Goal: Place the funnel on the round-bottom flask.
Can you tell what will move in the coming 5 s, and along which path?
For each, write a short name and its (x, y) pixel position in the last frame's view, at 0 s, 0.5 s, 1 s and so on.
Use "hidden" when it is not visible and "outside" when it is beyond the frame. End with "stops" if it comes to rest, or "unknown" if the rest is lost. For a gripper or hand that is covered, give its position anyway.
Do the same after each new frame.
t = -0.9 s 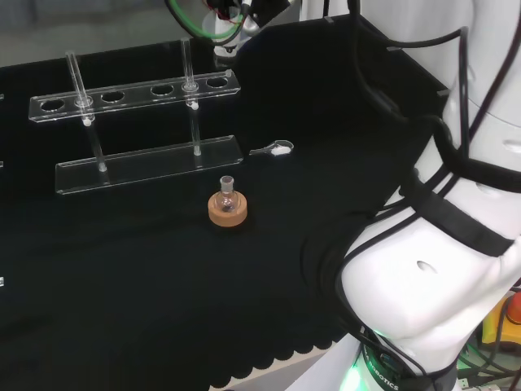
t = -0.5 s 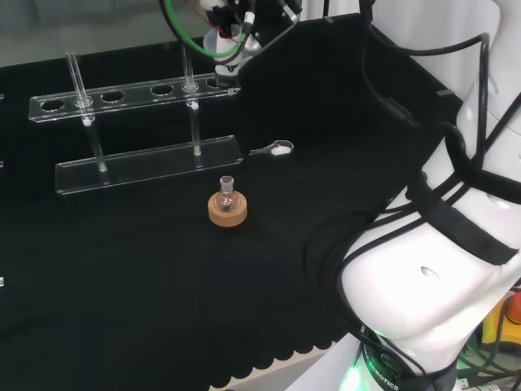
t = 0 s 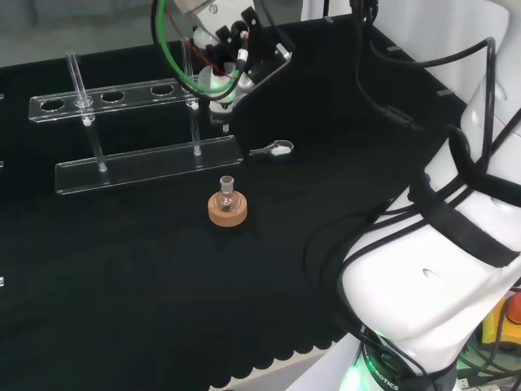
small clear glass funnel: (224, 121) (222, 153) (225, 164) (225, 166) (225, 169) (226, 171) (226, 177) (227, 180) stops
robot's hand: (224, 100) (221, 134) (223, 145) (223, 150) (223, 152) (223, 153) (224, 158) (226, 162) (225, 164) (224, 166) (220, 156)

